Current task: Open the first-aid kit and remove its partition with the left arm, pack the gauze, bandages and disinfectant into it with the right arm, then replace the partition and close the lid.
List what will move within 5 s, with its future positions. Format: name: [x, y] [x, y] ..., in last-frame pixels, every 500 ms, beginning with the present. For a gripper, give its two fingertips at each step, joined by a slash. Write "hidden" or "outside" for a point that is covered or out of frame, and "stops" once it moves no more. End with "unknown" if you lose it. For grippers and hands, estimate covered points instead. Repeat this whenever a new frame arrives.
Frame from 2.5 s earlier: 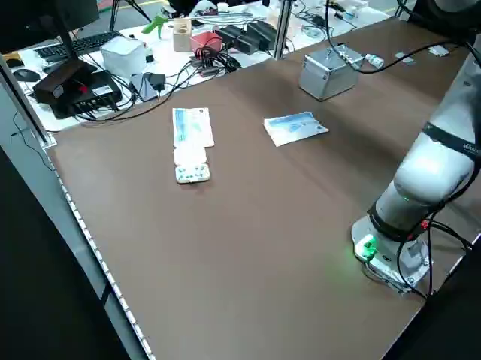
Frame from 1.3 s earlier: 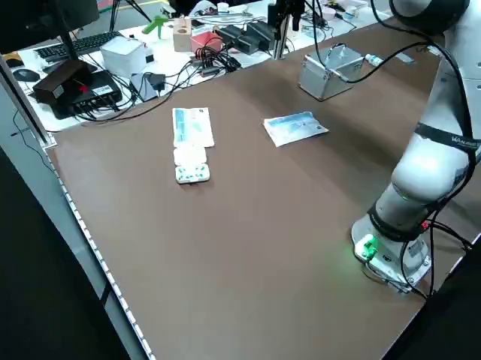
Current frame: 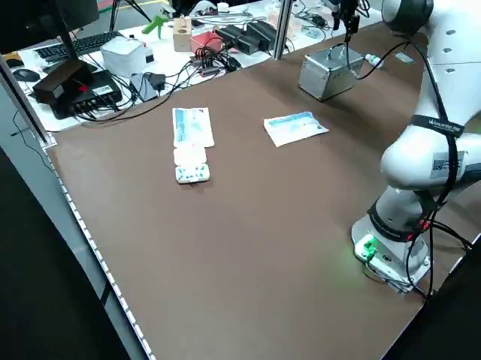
left gripper: [334, 31]/[349, 37] [334, 35]/[350, 42] [333, 39]/[350, 48] [332, 43]/[349, 52] [331, 47]/[346, 54] [329, 52]/[342, 57] [329, 53]/[340, 57] [330, 52]/[339, 55] [332, 51]/[339, 54] stops

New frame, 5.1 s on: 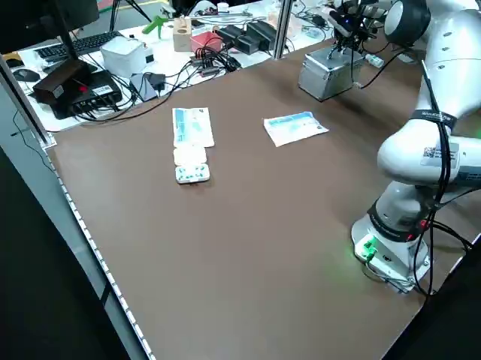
silver first-aid kit lid: [334, 60] [336, 58] [339, 56] [341, 54] [344, 54] [347, 54] [350, 54] [353, 54] [356, 56] [358, 57] [359, 57]
left gripper: [334, 50]/[338, 52] [339, 47]/[342, 49] [343, 45]/[346, 46] [347, 44]/[350, 45] [351, 44]/[354, 45] [354, 46]/[357, 47] [358, 48]/[361, 49] [355, 49]/[358, 51] [345, 49]/[349, 51] [335, 49]/[340, 52] [332, 49]/[336, 51]

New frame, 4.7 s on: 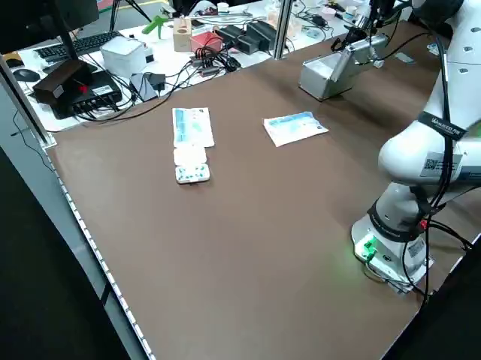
left gripper: [332, 49]/[337, 52] [332, 49]/[336, 51] [327, 43]/[331, 45] [322, 38]/[326, 40] [319, 37]/[322, 39] [318, 41]/[321, 42] [318, 47]/[321, 48] [319, 54]/[323, 56] [320, 60]/[324, 62] [321, 65]/[326, 67] [322, 69]/[327, 72]

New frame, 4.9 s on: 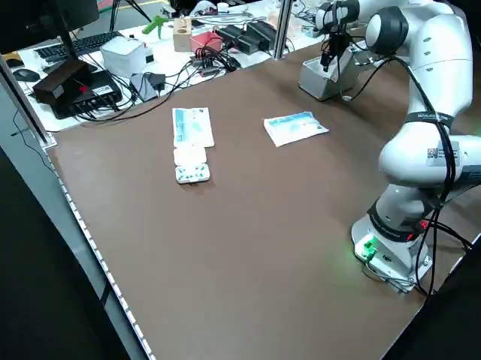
white plastic partition tray: [330, 69] [330, 69] [330, 69] [330, 69] [330, 69] [330, 68] [331, 68] [331, 62] [332, 53] [331, 46] [302, 54]
left gripper: [322, 69]/[327, 72] [323, 70]/[328, 73] [325, 72]/[329, 75] [326, 73]/[331, 76] [328, 73]/[331, 75] [329, 72]/[332, 74] [330, 71]/[333, 73] [331, 64]/[334, 65] [332, 53]/[335, 55] [331, 44]/[334, 46] [301, 53]/[304, 54]

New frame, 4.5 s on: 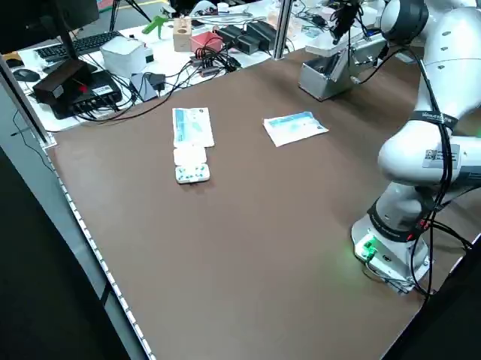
white plastic partition tray: [333, 46] [304, 53] [274, 61] [268, 70] [264, 80] [261, 89] stops
left gripper: [333, 43]/[336, 45] [303, 52]/[306, 54] [273, 61]/[276, 63] [265, 70]/[269, 72] [261, 78]/[265, 80] [257, 87]/[262, 89] [258, 50]/[274, 52] [260, 31]/[279, 33] [261, 21]/[281, 23] [263, 11]/[282, 12] outside
right gripper: outside outside outside outside outside outside outside outside outside [374, 37]/[393, 41] [380, 45]/[396, 45]

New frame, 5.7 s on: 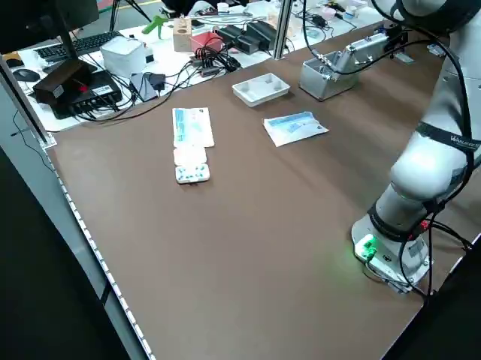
small pale blue bandage packet: [404, 58] [404, 58] [405, 58] [406, 58] [407, 58] [393, 51] [376, 43] [361, 38] [349, 41] [339, 52] [331, 60]
right gripper: [389, 58]/[401, 52] [392, 59]/[403, 53] [395, 59]/[404, 54] [397, 59]/[403, 55] [399, 59]/[402, 57] [387, 50]/[390, 49] [373, 40]/[376, 39] [360, 35]/[363, 35] [348, 38]/[351, 37] [338, 49]/[341, 48] [331, 56]/[334, 56]

